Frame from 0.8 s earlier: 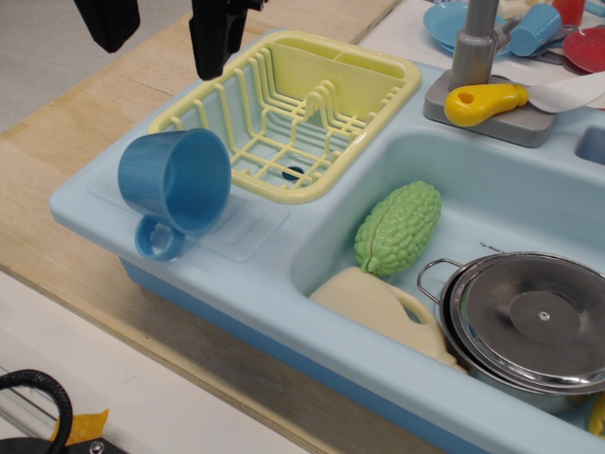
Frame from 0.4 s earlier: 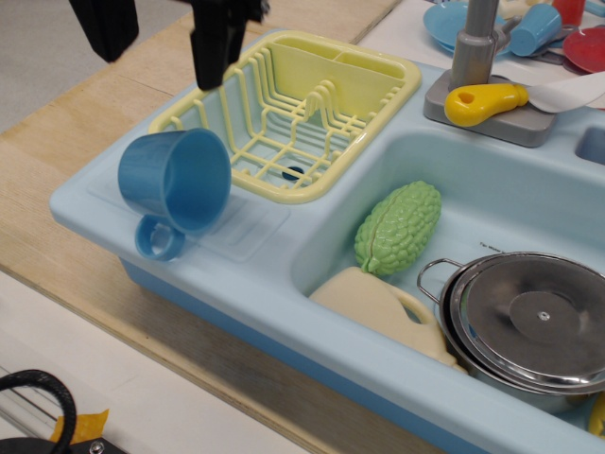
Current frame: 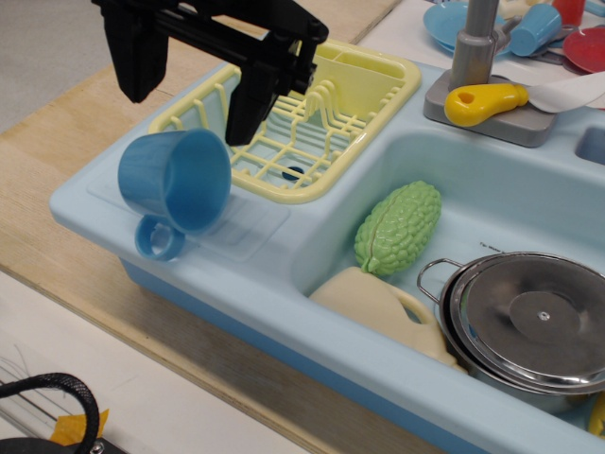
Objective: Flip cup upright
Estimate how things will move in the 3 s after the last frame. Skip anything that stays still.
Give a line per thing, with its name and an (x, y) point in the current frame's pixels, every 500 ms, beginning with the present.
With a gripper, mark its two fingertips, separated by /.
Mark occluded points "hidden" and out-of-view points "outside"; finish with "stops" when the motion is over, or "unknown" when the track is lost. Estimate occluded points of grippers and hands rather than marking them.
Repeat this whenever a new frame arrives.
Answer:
blue plastic cup: (174, 187) (181, 186) (188, 184) (195, 183) (201, 188) (201, 193) (186, 189)
black robot gripper: (136, 101)/(237, 144) (135, 120)/(223, 157) (133, 139)/(208, 171) (132, 158)/(194, 185) (137, 175)/(181, 189) (135, 186)/(172, 192) (114, 182)/(179, 197)

